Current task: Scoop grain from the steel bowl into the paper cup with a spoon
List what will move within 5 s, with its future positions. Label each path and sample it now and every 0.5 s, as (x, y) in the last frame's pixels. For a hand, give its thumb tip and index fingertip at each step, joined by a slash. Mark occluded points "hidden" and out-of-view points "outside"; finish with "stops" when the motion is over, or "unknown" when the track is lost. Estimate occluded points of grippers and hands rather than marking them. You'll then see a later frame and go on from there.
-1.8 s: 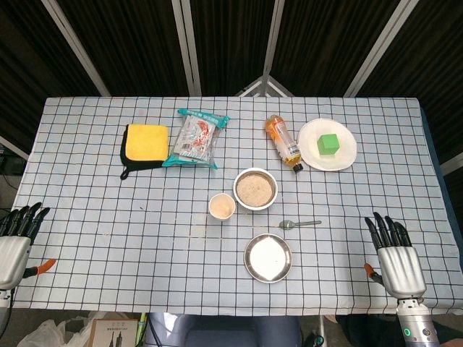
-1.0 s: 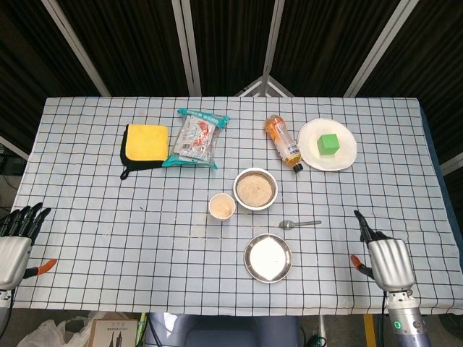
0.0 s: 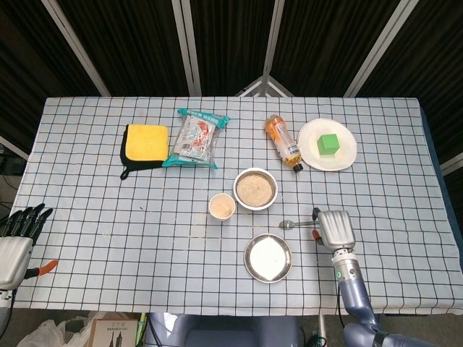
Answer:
metal spoon: (299, 224) (299, 224) (299, 224) (299, 224) (299, 224) (299, 224) (300, 223) (309, 202) (296, 192) (280, 184) (268, 183)
left robot hand: (58, 261)/(53, 209) (58, 261)/(53, 209) (58, 261)/(52, 209) (58, 260)/(52, 209) (58, 260)/(52, 209) (58, 260)/(52, 209) (59, 260)/(53, 209) (59, 261)/(55, 210) (61, 261)/(57, 209) (64, 262)/(61, 210) (65, 263)/(62, 210)
right robot hand: (314, 231)/(314, 218) (316, 228)/(317, 218) (313, 227)/(315, 218) (311, 227)/(312, 219) (309, 226)/(310, 220) (309, 227)/(311, 222) (310, 225)/(313, 220) (321, 204)/(323, 199) (306, 194)/(305, 188) (285, 188)/(283, 181) (273, 187)/(271, 179)

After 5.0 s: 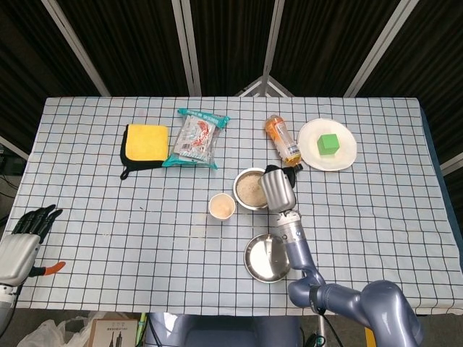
metal spoon: (268, 183) (265, 187) (260, 193) (258, 194) (264, 193) (268, 193) (268, 192) (267, 194) (263, 195) (253, 200) (240, 204)
right robot hand: (273, 187)/(271, 179) (271, 189)/(270, 182) (265, 197)/(264, 189) (261, 198)/(260, 191) (268, 196)/(266, 189) (272, 196)/(271, 189) (276, 195)/(275, 189) (277, 197)/(276, 191) (275, 198)/(274, 192) (265, 203)/(264, 197) (249, 207)/(248, 200)

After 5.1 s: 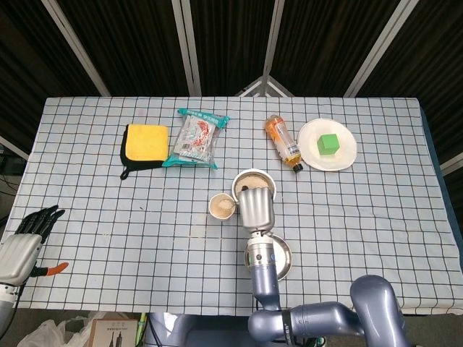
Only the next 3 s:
metal spoon: (237, 204) (227, 205) (228, 204) (233, 203) (253, 206) (276, 228) (283, 257)
right robot hand: (245, 207)/(245, 200) (232, 207)/(231, 200) (234, 205)/(232, 198) (240, 205)/(238, 198) (264, 208)/(262, 201) (290, 230)/(288, 223) (296, 259)/(294, 252)

